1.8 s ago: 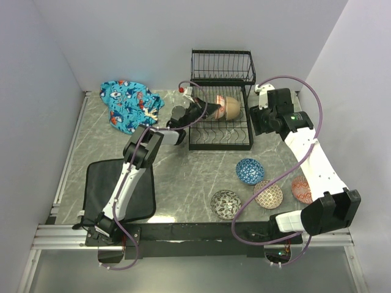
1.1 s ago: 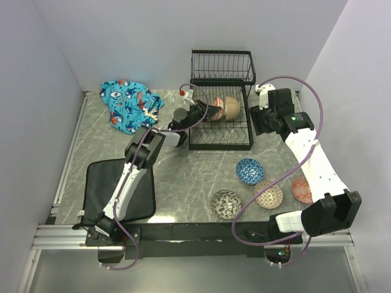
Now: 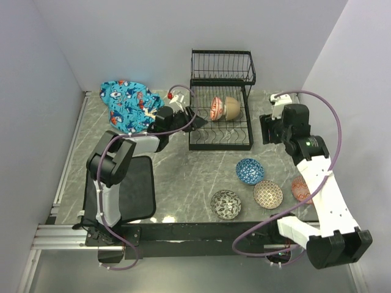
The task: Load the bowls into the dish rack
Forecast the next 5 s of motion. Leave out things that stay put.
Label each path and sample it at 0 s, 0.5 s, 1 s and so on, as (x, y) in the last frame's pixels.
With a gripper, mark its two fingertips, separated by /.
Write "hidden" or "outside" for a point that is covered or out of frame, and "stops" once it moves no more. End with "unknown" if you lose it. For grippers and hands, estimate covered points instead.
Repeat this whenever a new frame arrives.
pink bowl with black floral interior: (226, 204) (226, 204) (226, 204) (226, 204) (227, 202) (221, 178) (212, 139) (208, 119) (206, 114) (205, 110) (204, 108)
robot's left gripper: (202, 123)/(207, 122) (203, 147)/(204, 157) (208, 192)/(199, 200) (213, 201)/(205, 207) (215, 206)/(212, 208) (210, 196)/(210, 196) (209, 142)/(209, 142) (205, 117)/(205, 117) (200, 109)/(200, 109) (202, 108)/(202, 108) (200, 106)/(200, 106)
robot's right gripper: (263, 133)/(279, 129) (267, 139)/(283, 135) (268, 143)/(284, 140) (268, 144)/(284, 141) (268, 145)/(284, 142) (267, 145)/(284, 142) (267, 144)/(283, 142) (272, 141)/(289, 141) (276, 140)/(293, 140) (279, 140)/(295, 141) (278, 135)/(294, 137)

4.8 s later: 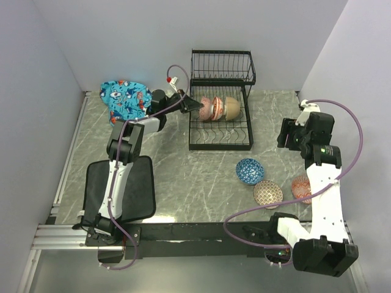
bowl with blue patterned interior: (250, 172) (250, 172) (250, 172) (250, 172) (250, 172) (250, 172) (243, 173) (226, 176) (211, 178) (203, 179) (202, 179)
robot's left gripper: (203, 106)/(203, 106) (199, 109)/(200, 107) (198, 107)/(201, 105) (185, 111)/(190, 111) (172, 123)/(178, 127) (164, 122)/(171, 125) (161, 122)/(169, 125) (156, 123)/(164, 125) (154, 125)/(163, 129) (152, 128)/(162, 132) (154, 132)/(163, 140)
robot's right gripper: (279, 138)/(294, 140) (278, 133)/(294, 135) (274, 132)/(290, 132) (253, 145)/(267, 140) (231, 165)/(244, 160) (230, 170)/(241, 166) (233, 171)/(238, 169) (219, 176)/(219, 176) (200, 185)/(200, 185) (191, 186)/(196, 179) (188, 174)/(199, 160)

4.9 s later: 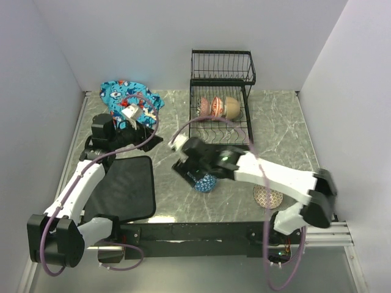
bowl with blue patterned interior: (202, 179) (203, 178) (205, 176) (206, 175) (208, 175) (234, 126) (240, 122) (240, 126) (240, 129) (238, 130) (235, 131)
robot's left gripper: (154, 131)/(163, 139) (182, 162)/(179, 179) (199, 183)/(193, 192) (203, 186)/(200, 190) (204, 188)/(204, 188) (232, 137)/(232, 138) (242, 120)/(242, 120) (244, 117)/(244, 117) (240, 120)/(240, 120) (238, 119)/(238, 119) (232, 125)/(236, 120)
robot's right gripper: (186, 177)/(197, 163) (235, 134)/(254, 126) (254, 141)/(274, 135) (255, 140)/(276, 135) (256, 140)/(276, 136) (260, 138)/(281, 135) (266, 137)/(286, 136) stops

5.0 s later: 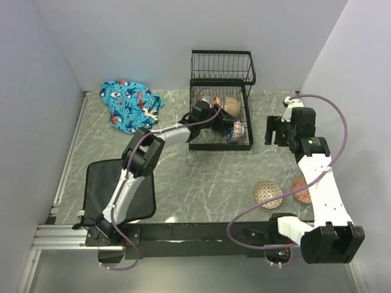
brown lattice patterned bowl: (268, 194) (268, 194) (268, 194) (268, 194) (268, 195) (262, 193) (234, 186) (216, 181) hidden hidden (198, 173)
robot's left gripper: (233, 125)/(237, 120) (222, 117)/(228, 110) (187, 113)/(194, 107) (164, 116)/(171, 108) (161, 114)/(167, 106) (158, 113)/(164, 105) (149, 111)/(154, 103) (143, 117)/(148, 108) (140, 117)/(145, 108) (140, 117)/(145, 108) (138, 109)/(144, 102)
robot's right gripper: (266, 137)/(286, 137) (264, 143)/(283, 141) (245, 165)/(261, 163) (244, 185)/(254, 186) (247, 195)/(259, 197) (252, 196)/(252, 196) (213, 187)/(213, 187) (208, 187)/(208, 187) (202, 183)/(202, 183) (200, 188)/(201, 181) (197, 187)/(200, 173)

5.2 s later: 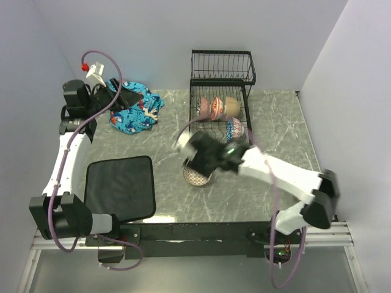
brown lattice patterned bowl: (198, 173) (198, 173) (198, 173) (198, 173) hidden hidden (205, 164) (218, 137) (218, 123) (222, 122) (223, 128)
robot's left gripper: (134, 98)/(143, 96) (183, 150)/(185, 166) (194, 170)/(192, 186) (200, 172)/(198, 184) (199, 179)/(198, 188) (199, 183)/(199, 184) (204, 169)/(204, 169) (218, 136)/(218, 136) (216, 116)/(216, 116) (218, 115)/(218, 115) (219, 122)/(219, 122)
robot's right gripper: (201, 170)/(208, 156) (235, 130)/(253, 126) (253, 112)/(272, 112) (254, 103)/(273, 104) (253, 105)/(272, 106) (253, 104)/(272, 106) (257, 104)/(276, 106) (262, 110)/(282, 112) (271, 116)/(293, 116) (271, 118)/(293, 118) (271, 119)/(292, 119)

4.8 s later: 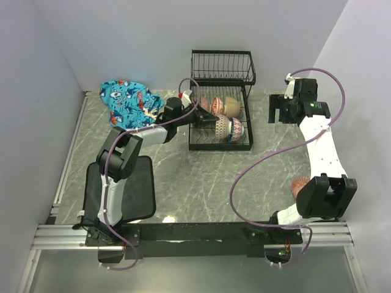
robot's left gripper: (219, 119)/(219, 119) (218, 121)/(218, 121) (219, 121)/(219, 120) (215, 121)/(219, 115) (192, 119)/(197, 114) (182, 104)/(189, 102) (172, 95)/(181, 97) (170, 96)/(180, 99) (171, 101)/(181, 103) (171, 105)/(182, 107) (151, 103)/(162, 105)
robot's right gripper: (271, 119)/(292, 119) (270, 120)/(291, 120) (268, 122)/(289, 121) (267, 139)/(287, 141) (272, 153)/(293, 155) (280, 178)/(299, 174) (283, 191)/(300, 188) (285, 191)/(297, 190) (288, 189)/(294, 189) (293, 188)/(293, 188) (261, 176)/(261, 176)

